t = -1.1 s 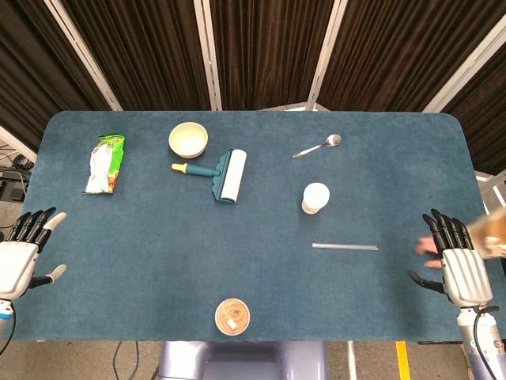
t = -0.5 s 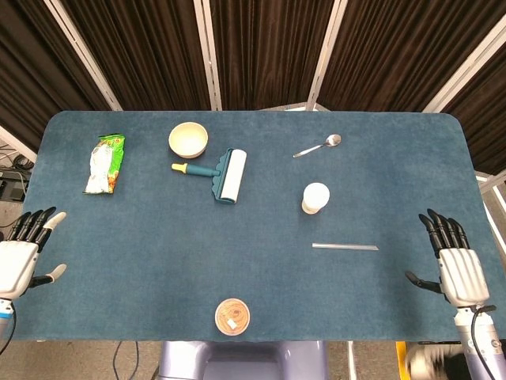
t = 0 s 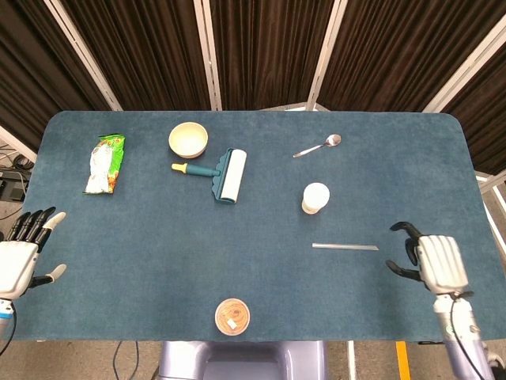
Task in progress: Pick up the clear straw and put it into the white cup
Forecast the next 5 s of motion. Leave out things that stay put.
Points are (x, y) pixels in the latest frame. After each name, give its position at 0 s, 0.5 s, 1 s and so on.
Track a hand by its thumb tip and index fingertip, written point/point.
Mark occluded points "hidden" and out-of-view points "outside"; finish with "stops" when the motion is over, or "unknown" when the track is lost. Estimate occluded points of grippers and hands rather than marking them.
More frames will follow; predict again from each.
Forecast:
clear straw: (345, 247) (345, 247) (345, 247) (345, 247) (345, 247) (345, 248) (346, 246) (348, 241) (341, 209) (319, 173) (317, 170)
right robot hand: (387, 261)/(391, 229) (342, 255)/(344, 237) (322, 253)/(323, 241) (321, 250)/(322, 239) (324, 249)/(325, 239) (327, 250)/(329, 242) (330, 247)/(332, 239) (332, 241)/(334, 234) (334, 203)/(338, 196) (318, 161)/(325, 156) (316, 158)/(323, 154)

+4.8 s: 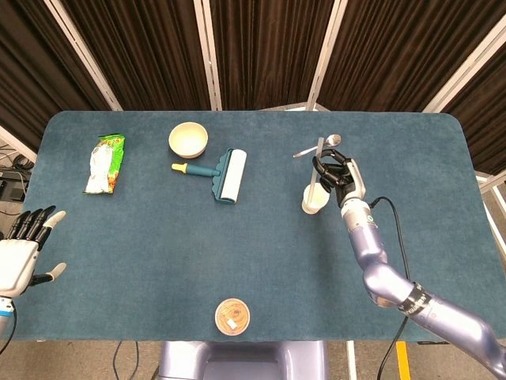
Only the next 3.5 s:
clear straw: (315, 171) (319, 168) (332, 161) (334, 168) (324, 176) (319, 180) stops
right robot hand: (314, 159)/(321, 155) (319, 156)/(325, 153) (334, 150)/(339, 146) (337, 158)/(344, 155) (336, 162)/(343, 160) (350, 174)/(358, 165) (382, 228)/(400, 189) (401, 260)/(425, 204)

